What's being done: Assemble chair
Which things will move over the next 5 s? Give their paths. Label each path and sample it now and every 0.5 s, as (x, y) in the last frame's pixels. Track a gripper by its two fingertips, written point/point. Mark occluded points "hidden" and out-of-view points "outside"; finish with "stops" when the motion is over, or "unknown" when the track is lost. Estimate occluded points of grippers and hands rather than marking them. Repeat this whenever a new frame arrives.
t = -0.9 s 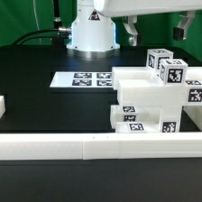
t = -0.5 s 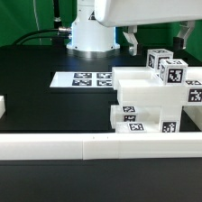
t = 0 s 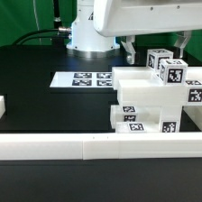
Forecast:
white chair assembly: (164, 99) (162, 100) (162, 100) (162, 100) (162, 100) (162, 99) (162, 99) (162, 99) (162, 99) (162, 99) (159, 100)
white tagged cube nut: (160, 60) (157, 60) (156, 60) (156, 60) (156, 60) (156, 60) (157, 60) (157, 60) (157, 60) (157, 60) (154, 60)
gripper: (137, 62)/(172, 58) (147, 61)/(162, 60) (147, 61)/(163, 60) (147, 60)/(165, 61) (150, 60)/(166, 62) (154, 60)/(166, 62) (150, 59)/(172, 64) (141, 60)/(179, 62) (139, 62)/(179, 60) (135, 63)/(171, 59) (142, 62)/(163, 60)

